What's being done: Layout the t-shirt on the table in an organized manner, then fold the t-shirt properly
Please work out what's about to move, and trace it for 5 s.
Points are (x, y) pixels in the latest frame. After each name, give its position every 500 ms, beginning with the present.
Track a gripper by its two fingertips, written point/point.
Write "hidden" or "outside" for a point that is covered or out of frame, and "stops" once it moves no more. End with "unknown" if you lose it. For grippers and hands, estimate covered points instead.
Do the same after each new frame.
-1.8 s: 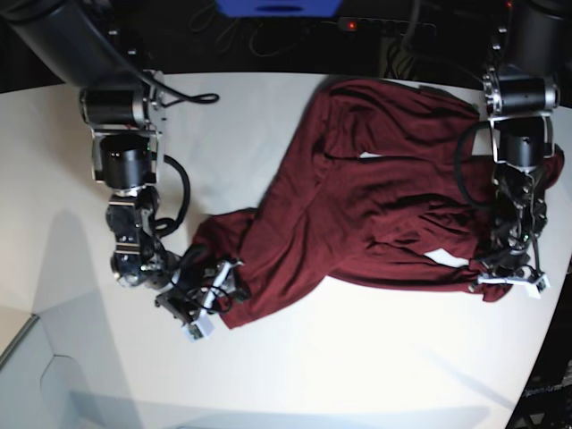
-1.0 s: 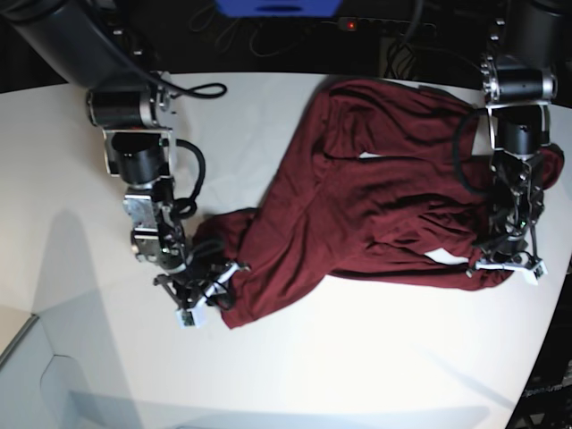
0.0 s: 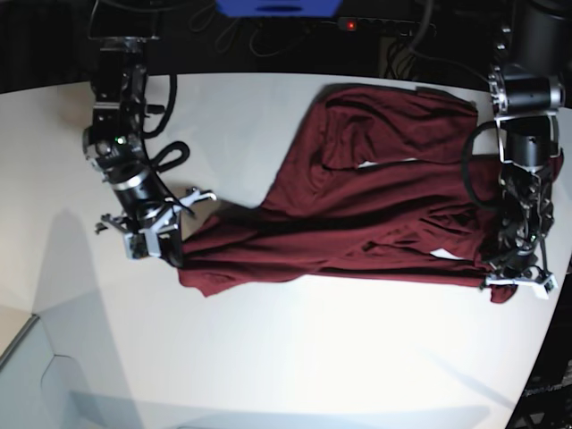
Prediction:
robot's left gripper: (505, 288)/(504, 289) (509, 318)/(508, 319) (509, 361)/(508, 362) (505, 337)/(504, 338) (517, 318)/(496, 338) (541, 249)/(520, 266) (537, 218)/(520, 232) (509, 224)/(501, 229) (525, 272)/(524, 272) (534, 308)/(533, 309) (535, 301)/(534, 301)
robot's right gripper: (182, 272)/(179, 273) (146, 219)/(143, 220) (142, 192)/(140, 193) (152, 166)/(150, 167) (158, 168)/(137, 172) (131, 211)/(109, 212) (152, 208)/(131, 209) (151, 207)/(130, 209) (150, 207)/(129, 209) (151, 206)/(129, 208) (202, 205)/(180, 211)

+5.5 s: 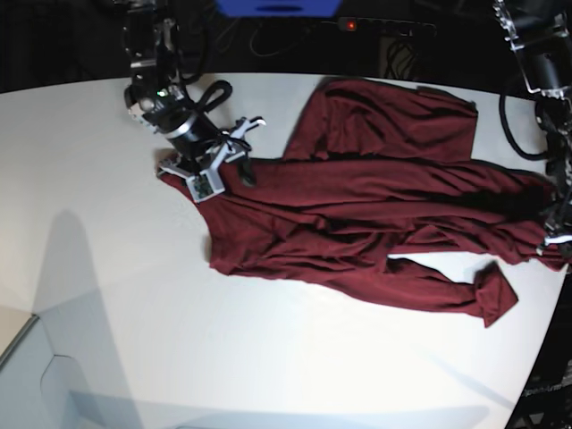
dark red t-shirt: (379, 195) (383, 194) (385, 193) (385, 193) (385, 193) (380, 196) (375, 209) (369, 216) (362, 219) stops
robot's left gripper: (565, 260)/(564, 261) (566, 237)/(565, 238) (564, 234)/(563, 235) (563, 234)/(563, 235) (564, 238)/(563, 239) (567, 248)/(566, 249) outside (562, 304)/(561, 305) (539, 328)/(538, 329) (544, 303)/(530, 325) outside/(558, 255)
robot's right gripper: (252, 186)/(232, 195) (251, 171)/(232, 179) (217, 226)/(196, 235) (231, 258)/(200, 267) (252, 250)/(226, 259) (233, 278)/(231, 279) (194, 295)/(192, 295) (154, 299)/(151, 299) (151, 298)/(149, 298) (161, 278)/(147, 277) (158, 257)/(131, 259)

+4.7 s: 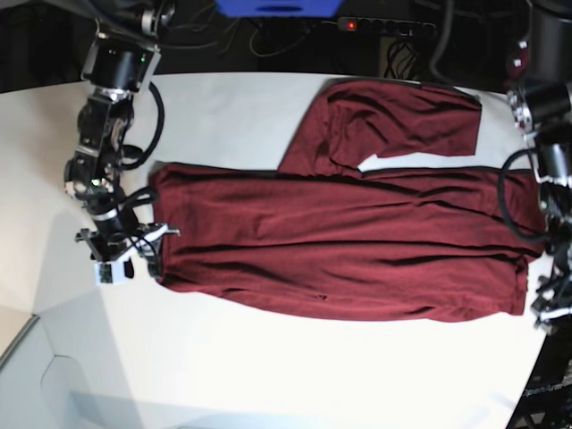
dark red t-shirt: (362, 218) (362, 218) (369, 215) (376, 212) (382, 210) (383, 208) (382, 206) (380, 205) stops
robot's left gripper: (563, 311)/(547, 332) outside/(560, 219) (551, 194)/(536, 210) outside outside outside outside outside (500, 223)/(499, 223) (457, 176)/(457, 176) (534, 158)/(533, 158)
robot's right gripper: (161, 278)/(137, 279) (165, 234)/(138, 236) (169, 201)/(142, 203) (168, 201)/(142, 204) (207, 180)/(181, 186) (220, 154)/(190, 162) (205, 162)/(202, 162) (191, 158)/(188, 159) (171, 166)/(168, 167) (173, 178)/(170, 179) (173, 178)/(170, 179)

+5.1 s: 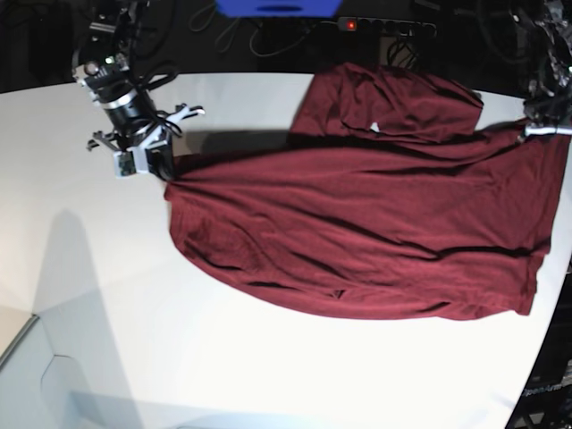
dark red t-shirt: (377, 204) (375, 206) (371, 207) (371, 208) (372, 208) (373, 208) (374, 209) (378, 214) (382, 221) (382, 218) (382, 214)
robot's left gripper: (541, 143)/(541, 143) (543, 149)/(543, 149) (550, 219)/(550, 219) (551, 232)/(551, 233) (522, 150)/(496, 164) (485, 117)/(456, 127) (479, 131)/(477, 132) (548, 164)/(546, 164) (560, 169)/(559, 170) outside (540, 171)/(539, 171)
robot's right gripper: (173, 178)/(170, 179) (172, 183)/(169, 184) (171, 184)/(168, 185) (171, 189)/(168, 190) (178, 189)/(175, 189) (178, 193)/(175, 194) (178, 194)/(175, 195) (176, 208)/(173, 209) (178, 204)/(176, 205) (180, 198)/(177, 198) (180, 199)/(177, 200)

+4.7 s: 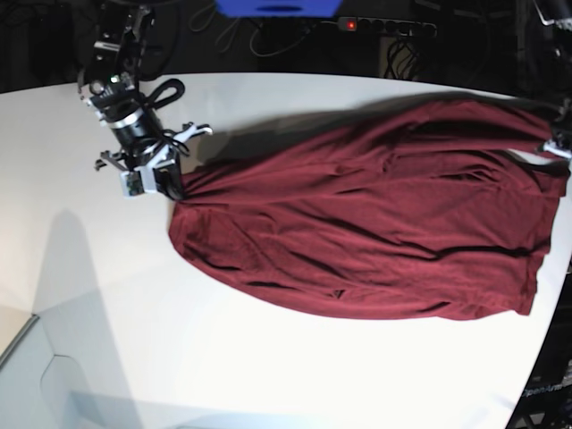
dark red t-shirt: (382, 215) (382, 214) (382, 214) (382, 214) (382, 214) (381, 213) (380, 215) (379, 231) stops
robot's left gripper: (562, 153)/(560, 153) (546, 176)/(537, 178) outside/(561, 184) (527, 144)/(506, 139) (513, 139)/(493, 133) (497, 137)/(495, 137) (513, 147)/(512, 147) (548, 197)/(547, 197) (506, 220)/(505, 220) (504, 243)/(495, 242) (550, 235)/(526, 233)

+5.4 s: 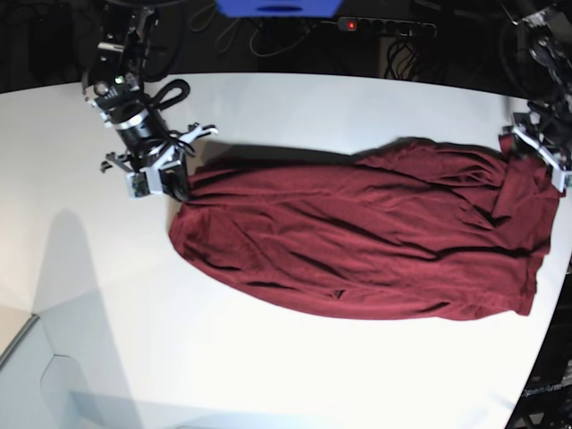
robot's left gripper: (539, 156)/(514, 156) (526, 149)/(498, 152) (521, 145)/(494, 150) (517, 145)/(515, 145) outside outside outside outside outside outside outside
robot's right gripper: (187, 199)/(184, 200) (187, 199)/(184, 200) (187, 199)/(184, 200) (187, 200)/(184, 201) (187, 203)/(184, 204) (187, 207)/(184, 208) (187, 207)/(184, 208) (187, 206)/(185, 207) (189, 202)/(186, 203) (183, 201)/(181, 201) (168, 201)/(165, 202)

